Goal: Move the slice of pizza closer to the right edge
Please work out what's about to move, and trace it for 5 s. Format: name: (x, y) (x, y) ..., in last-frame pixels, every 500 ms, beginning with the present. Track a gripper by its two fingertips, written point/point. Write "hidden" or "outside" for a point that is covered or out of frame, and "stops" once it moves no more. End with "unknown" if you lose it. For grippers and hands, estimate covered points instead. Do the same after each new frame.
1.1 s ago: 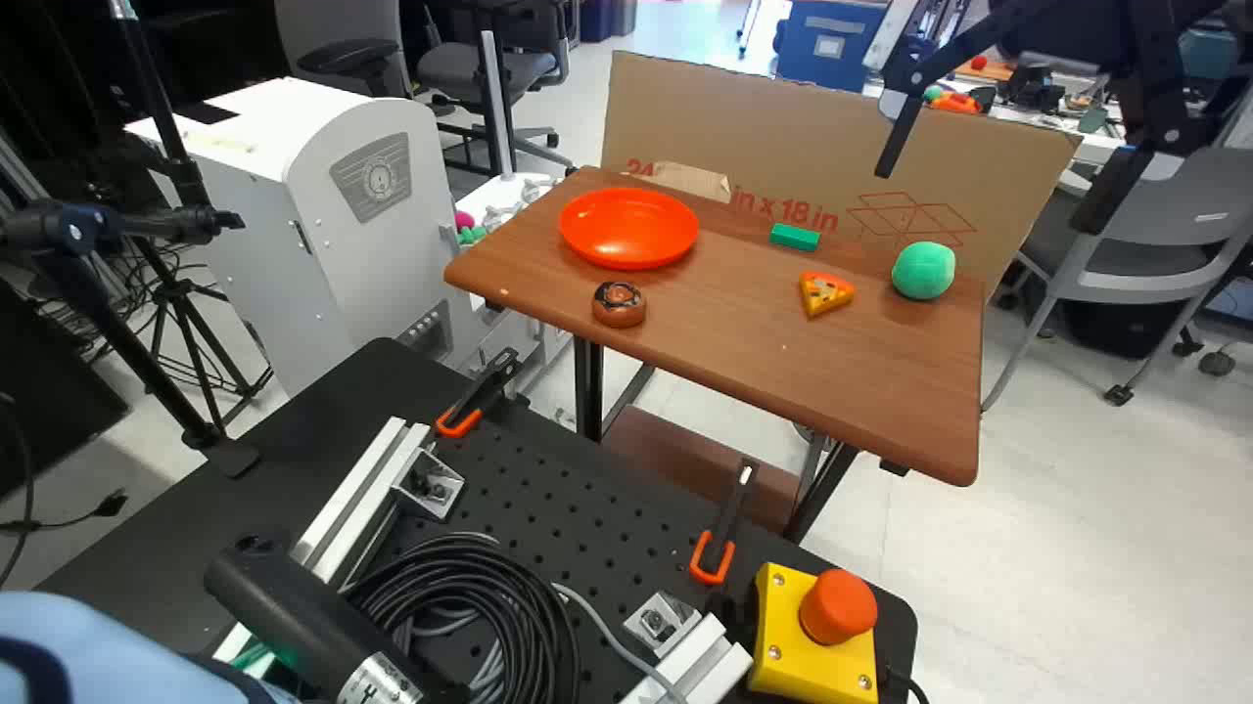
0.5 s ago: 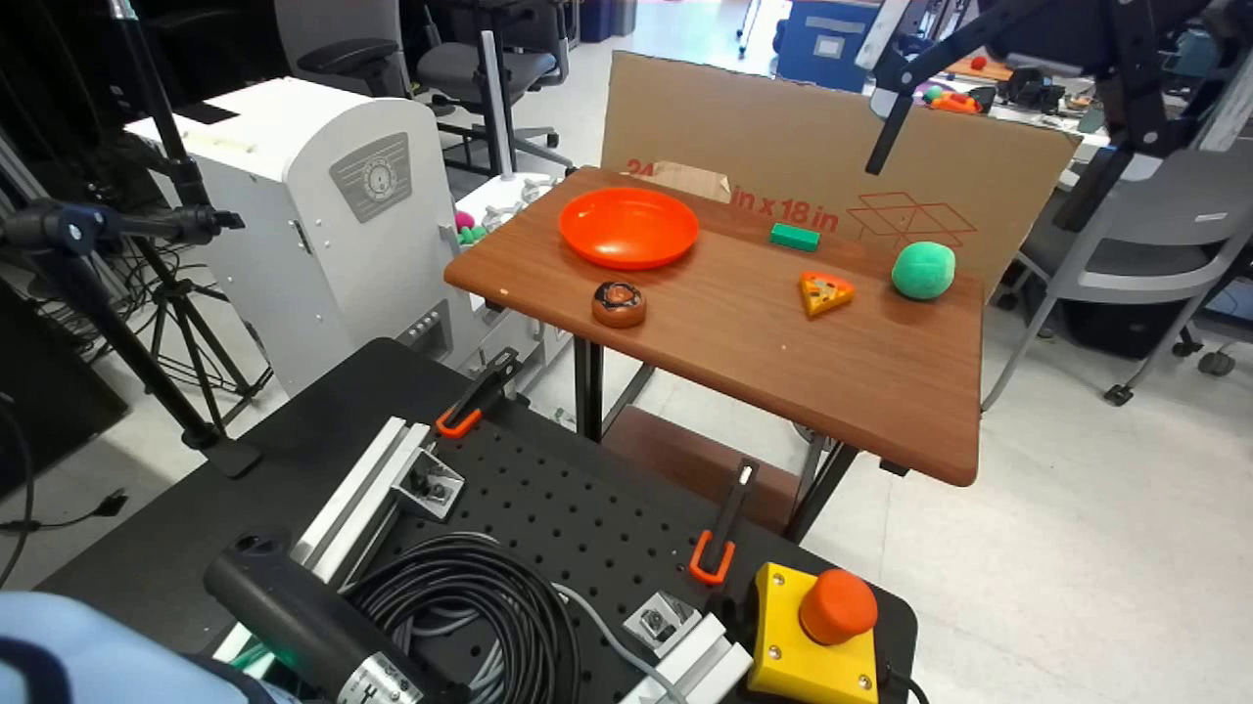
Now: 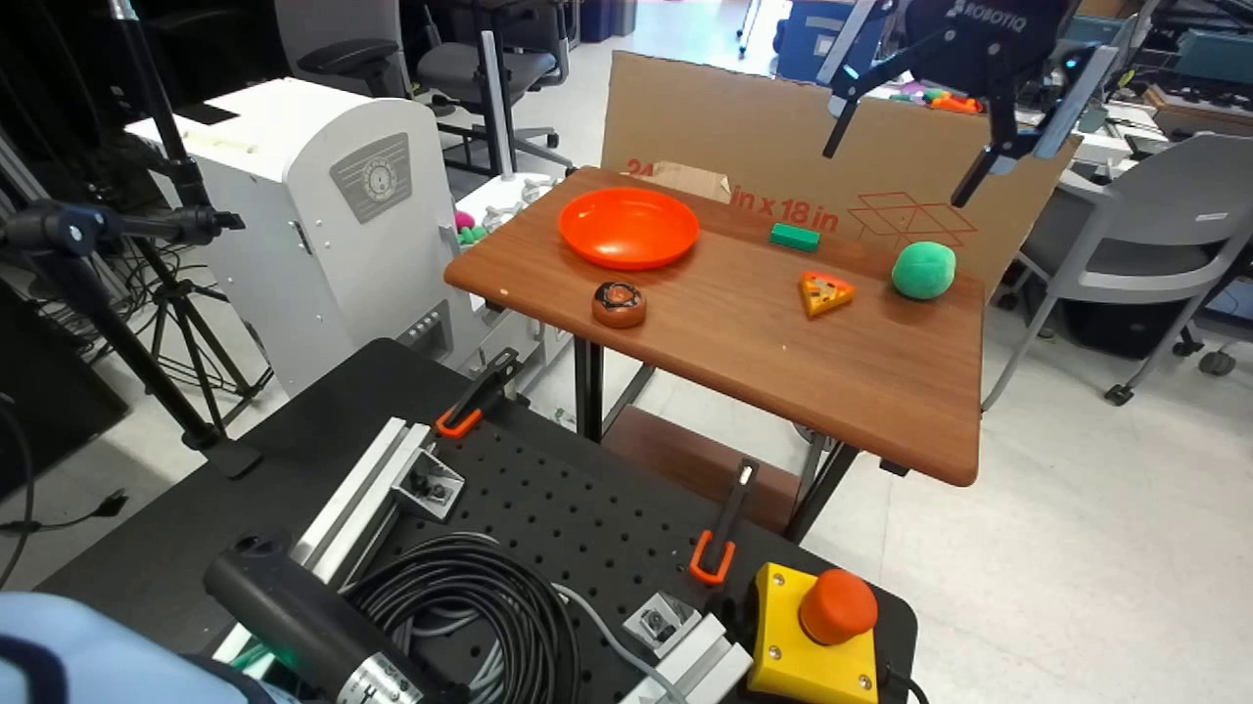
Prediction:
toy pizza slice: (824, 293) (824, 293) (824, 293) (824, 293) (824, 290) (835, 302) (858, 327) (884, 354) (903, 374) stops
gripper: (953, 204)/(834, 161) (896, 253)/(809, 223) (878, 292)/(801, 267) (861, 311)/(795, 292) (842, 305)/(801, 294) (849, 314)/(806, 303) (909, 376)/(857, 357) (929, 399)/(877, 375) (917, 401)/(870, 377) (947, 388)/(862, 345) (965, 342)/(868, 294)

